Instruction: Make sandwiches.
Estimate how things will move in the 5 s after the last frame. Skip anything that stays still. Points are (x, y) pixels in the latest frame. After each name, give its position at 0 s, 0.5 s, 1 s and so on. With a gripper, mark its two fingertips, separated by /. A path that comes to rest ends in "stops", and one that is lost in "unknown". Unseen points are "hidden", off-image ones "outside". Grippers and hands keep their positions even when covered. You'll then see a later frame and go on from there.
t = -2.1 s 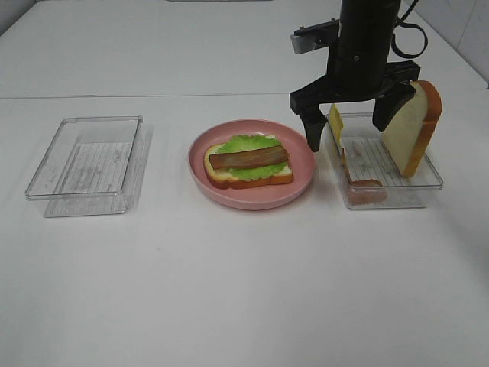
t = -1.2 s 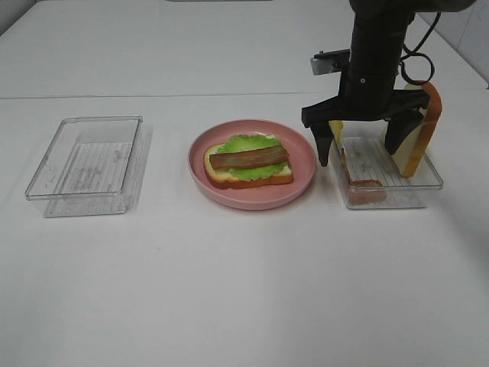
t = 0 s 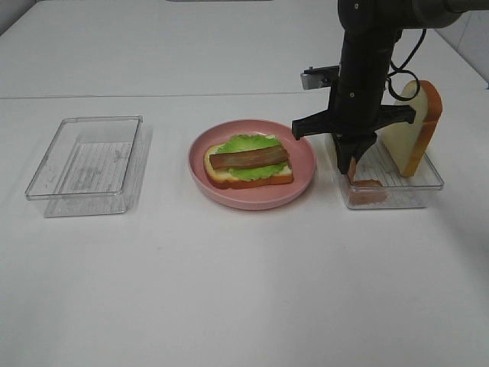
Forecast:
bacon strip: (360, 185) (361, 185) (361, 159) (367, 143) (369, 109) (323, 107) (243, 125) (214, 135) (230, 146) (236, 147) (240, 150)
black robot gripper: (344, 174)/(355, 167) (345, 174)/(356, 167) (357, 149)/(365, 143) (366, 136)/(374, 130) (373, 93)/(381, 87) (329, 91)/(338, 84) (249, 114)/(257, 107) (214, 128)/(222, 122) (244, 134)/(249, 128) (253, 137)/(258, 131) (250, 142)/(264, 130)

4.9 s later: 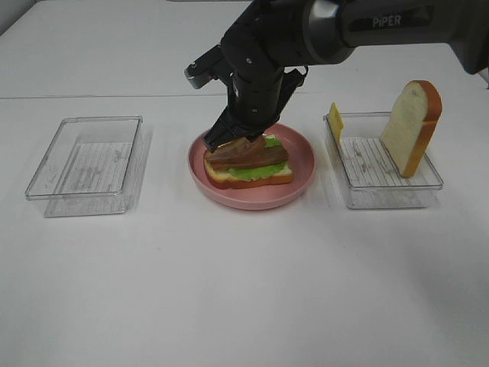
yellow cheese slice: (336, 129) (336, 129) (336, 129) (336, 129) (336, 129) (336, 129) (336, 129) (337, 129) (339, 109) (343, 78) (303, 95)
black robot gripper: (251, 142)/(258, 135) (242, 142)/(289, 109) (263, 118)/(321, 83) (298, 105)/(359, 82) (312, 111)/(373, 94) (311, 125)/(368, 113) (315, 135)/(360, 126) (328, 133)/(344, 127) (337, 111)/(344, 105) (344, 77)/(351, 71) (305, 93)/(312, 87)

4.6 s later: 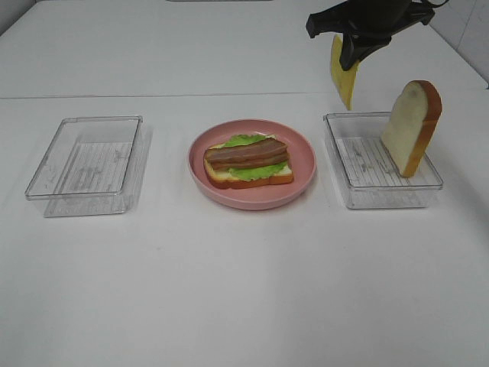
yellow cheese slice: (344, 72) (293, 101) (243, 129) (229, 147) (244, 154) (248, 158) stops
black robot gripper: (345, 70)/(352, 64) (295, 99)/(302, 92) (245, 127)/(252, 120) (240, 144)/(247, 137) (253, 148)/(272, 137) (270, 134)/(313, 117) (335, 88)/(394, 72) (400, 43)/(474, 26) (406, 68)/(476, 59) (394, 108)/(450, 99) (407, 112)/(430, 100)

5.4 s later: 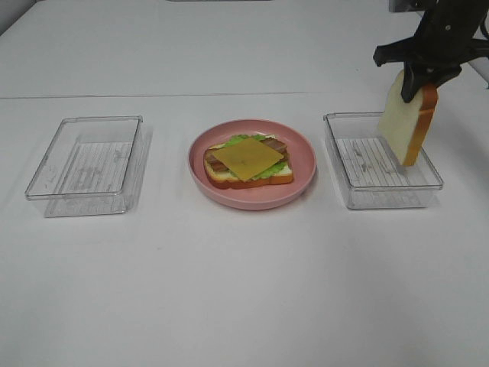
white bread slice: (408, 116) (396, 63) (270, 80) (223, 128) (226, 139) (235, 150) (239, 154) stops
black robot gripper: (407, 102)/(429, 90) (397, 47)/(422, 34) (273, 64)/(296, 51) (225, 112)/(246, 100) (231, 124)/(251, 111) (245, 136)/(284, 117) (276, 145)/(332, 120) (316, 153)/(378, 122) (347, 159)/(415, 123) outside outside

